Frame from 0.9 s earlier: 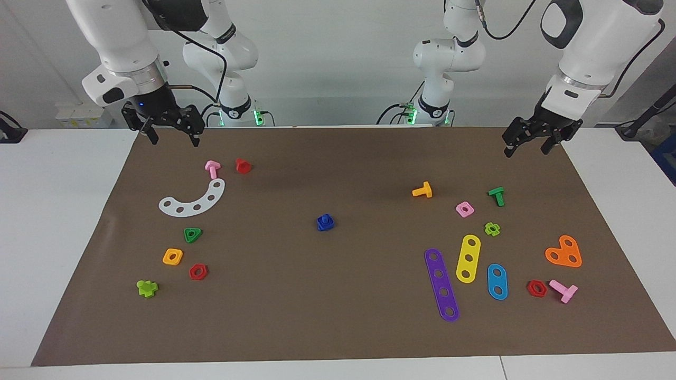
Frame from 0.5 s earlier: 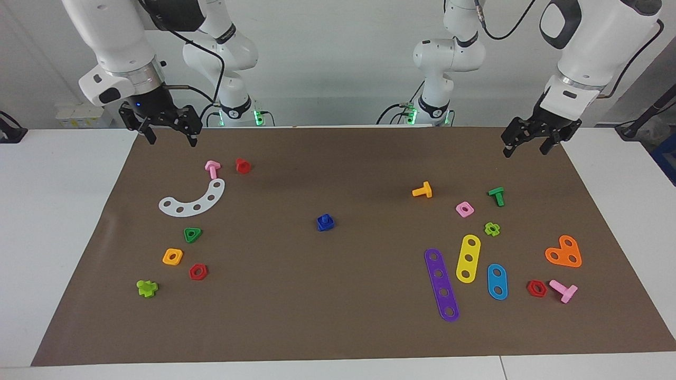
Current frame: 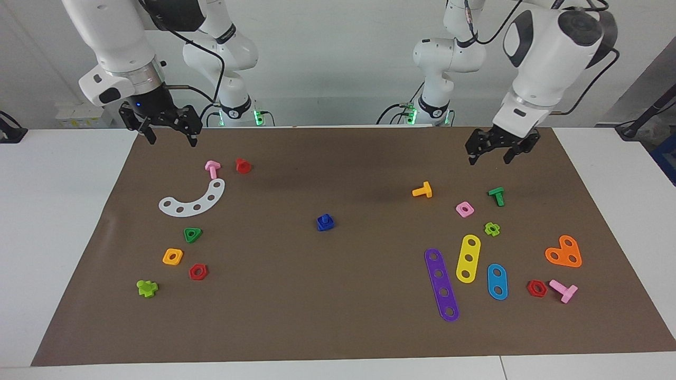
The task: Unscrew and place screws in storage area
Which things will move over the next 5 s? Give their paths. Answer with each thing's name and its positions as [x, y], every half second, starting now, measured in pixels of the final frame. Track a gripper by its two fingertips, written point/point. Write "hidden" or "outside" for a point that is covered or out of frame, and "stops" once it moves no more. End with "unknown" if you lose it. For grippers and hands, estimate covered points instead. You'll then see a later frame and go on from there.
blue square nut: [325, 222] [325, 222] [325, 222] [325, 222] [325, 222] [328, 219] [334, 217] [374, 214] [421, 216] [434, 222] [434, 222]
robot's left gripper: [440, 172]/[471, 168] [377, 195]/[404, 188] [337, 222]/[360, 210] [318, 228]/[340, 215] [317, 228]/[334, 217] [323, 226]/[334, 218] [328, 220]/[339, 212] [369, 219]/[381, 211] [416, 217]/[430, 214] [429, 223]/[443, 223] [429, 216]/[449, 217]
robot's right gripper: [155, 141]/[193, 144] [155, 141]/[193, 144] [155, 141]/[193, 144] [155, 141]/[193, 144] [155, 141]/[193, 144] [155, 141]/[193, 144] [155, 141]/[193, 144] [177, 156]/[214, 156] [249, 175]/[283, 173] [302, 197]/[332, 194] [316, 208]/[339, 205]

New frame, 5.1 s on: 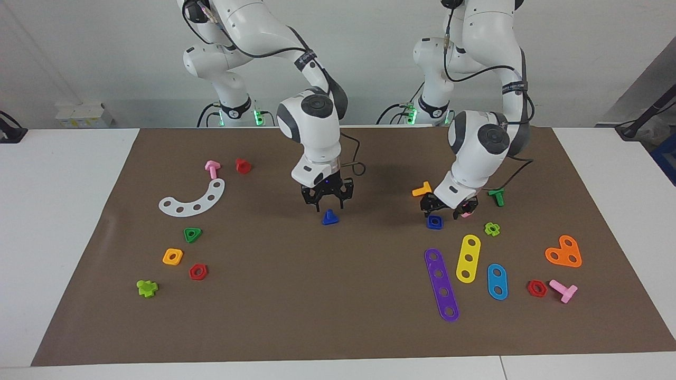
blue triangular-head screw: [331, 218] [331, 218] [327, 217] [283, 214] [245, 218] [231, 224] [224, 227] stops
robot's left gripper: [427, 215]/[453, 216] [455, 192]/[486, 193] [492, 147]/[524, 145] [497, 134]/[530, 132] [503, 126]/[537, 124] [503, 125]/[538, 123] [514, 127]/[548, 124] stops
robot's right gripper: [319, 210]/[340, 207] [325, 216]/[343, 213] [325, 215]/[331, 214] [279, 212]/[285, 211] [227, 218]/[233, 217] [222, 222]/[228, 221] [213, 226]/[226, 224] [188, 225]/[220, 224] [167, 180]/[202, 182] [154, 150]/[193, 152] [156, 150]/[194, 152]

